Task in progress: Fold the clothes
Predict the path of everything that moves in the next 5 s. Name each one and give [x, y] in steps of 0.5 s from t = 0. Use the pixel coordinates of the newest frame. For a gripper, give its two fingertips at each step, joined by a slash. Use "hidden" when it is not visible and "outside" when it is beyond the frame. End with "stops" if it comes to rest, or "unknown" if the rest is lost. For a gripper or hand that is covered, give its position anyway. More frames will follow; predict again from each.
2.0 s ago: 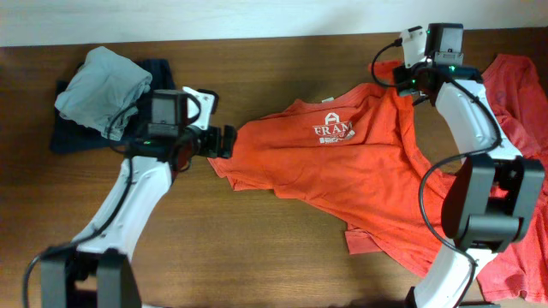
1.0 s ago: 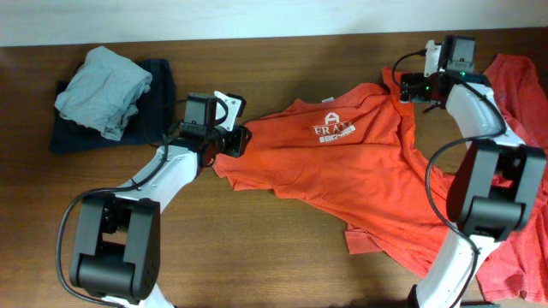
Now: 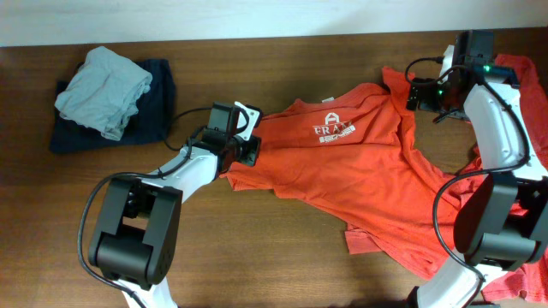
orange T-shirt with white logo: [363, 169] [363, 169] [358, 171] [338, 174] [319, 177] [315, 177] [315, 177] [315, 177] [314, 177] [307, 176] [289, 175]
robot's left gripper: [253, 143]/[254, 143] [243, 149]/[244, 149] [214, 160]/[215, 160] [174, 181]/[174, 181] [175, 133]/[178, 133] [220, 123]/[221, 124] [232, 120]/[232, 120] [241, 129]/[241, 130] [240, 131]/[241, 131] [214, 130]/[215, 130] [184, 138]/[184, 138]

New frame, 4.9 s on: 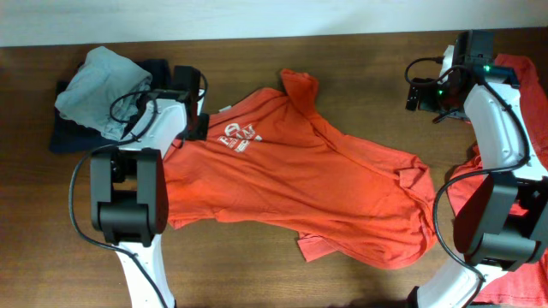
robot's left gripper: [187, 135]/[187, 136] [184, 105]/[185, 105] [230, 95]/[234, 95] [245, 94]/[249, 94] [257, 114]/[258, 114] [246, 116]/[249, 116] [244, 116]/[247, 116] [244, 116]/[247, 116] [240, 115]/[243, 115] [244, 82]/[246, 82] [278, 66]/[284, 69]
robot's right gripper: [411, 101]/[451, 108] [411, 101]/[451, 108] [411, 100]/[451, 107] [391, 93]/[425, 100] [324, 81]/[354, 74] [298, 81]/[321, 72] [292, 86]/[299, 83] [306, 80]/[306, 80] [358, 67]/[373, 66] [358, 64]/[386, 63] [377, 81]/[411, 84]

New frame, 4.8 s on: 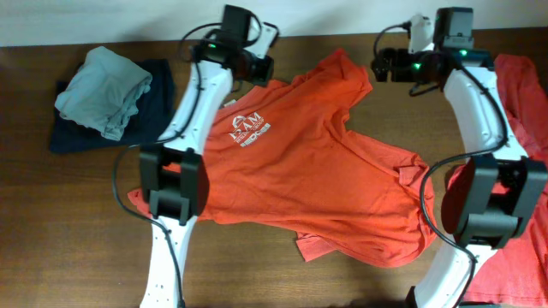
orange T-shirt with white logo: [295, 166] [295, 166] [295, 165] [292, 162] [287, 158] stops
robot's left gripper: [267, 69]/[270, 70] [269, 68]/[282, 74] [269, 78]/[275, 82] [245, 74]/[246, 74] [206, 66]/[213, 68] [192, 39]/[218, 42] [186, 32]/[226, 36] stops
robot's right gripper: [373, 68]/[407, 69] [377, 81]/[411, 84] [377, 81]/[411, 84] [377, 81]/[411, 84] [377, 81]/[411, 84] [377, 81]/[411, 84] [374, 95]/[407, 100] [398, 143]/[434, 152] [384, 148]/[421, 158] [380, 157]/[416, 169] [380, 147]/[417, 157]

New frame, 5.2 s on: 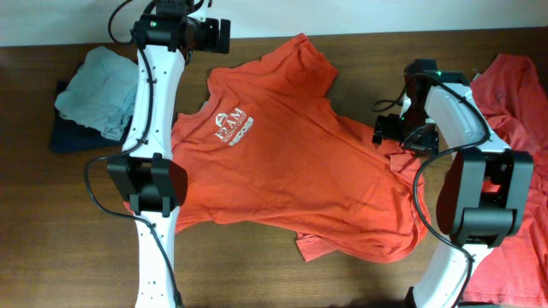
orange T-shirt with white logo: [285, 157] [285, 157] [285, 157] [285, 157] [287, 157] [290, 155] [297, 150] stops
robot's right gripper: [377, 146]/[414, 155] [385, 148]/[412, 156] [388, 154]/[405, 160] [403, 160]/[405, 160] [422, 141]/[422, 141] [450, 138]/[450, 138] [473, 129]/[473, 129] [477, 114]/[479, 114] [462, 93]/[504, 103] [453, 83]/[491, 99] [420, 105]/[463, 121]

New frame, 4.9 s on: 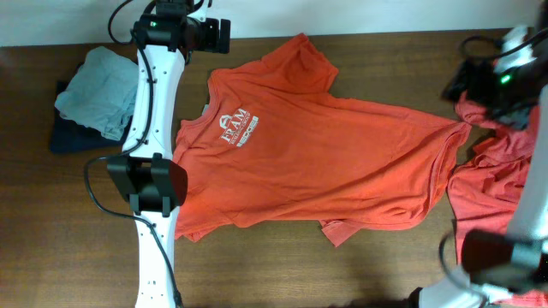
robot's right gripper: [446, 93]/[487, 111] [331, 194]/[362, 199] [327, 231]/[348, 238] [320, 232]/[340, 240] [318, 232]/[337, 240] [324, 235]/[334, 240] [346, 246]/[346, 246] [364, 241]/[364, 241] [380, 270]/[381, 270] [383, 275]/[391, 278] [383, 264]/[405, 275]

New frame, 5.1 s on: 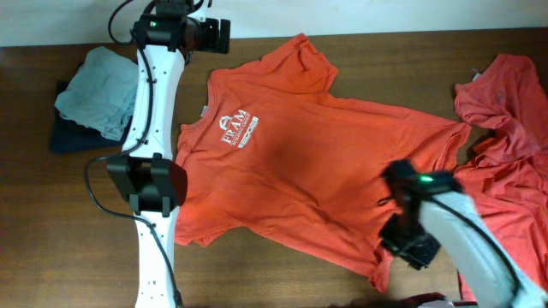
orange T-shirt with white logo: [304, 158] [304, 158] [304, 158] [304, 158] [307, 160] [311, 164] stops
robot's left gripper: [187, 33]/[226, 36] [187, 33]/[226, 36] [187, 33]/[226, 36] [187, 33]/[226, 36] [187, 33]/[226, 36] [187, 33]/[226, 36] [186, 33]/[226, 36] [187, 32]/[226, 36] [173, 93]/[213, 92] [158, 78]/[206, 74] [159, 125]/[204, 118]
robot's right gripper: [392, 256]/[408, 266] [421, 237]/[421, 238] [406, 229]/[406, 229] [402, 239]/[402, 239] [410, 246]/[410, 246] [437, 246]/[437, 246] [458, 195]/[477, 222] [463, 176]/[488, 213] [444, 185]/[471, 216] [417, 195]/[450, 223] [384, 239]/[418, 266]

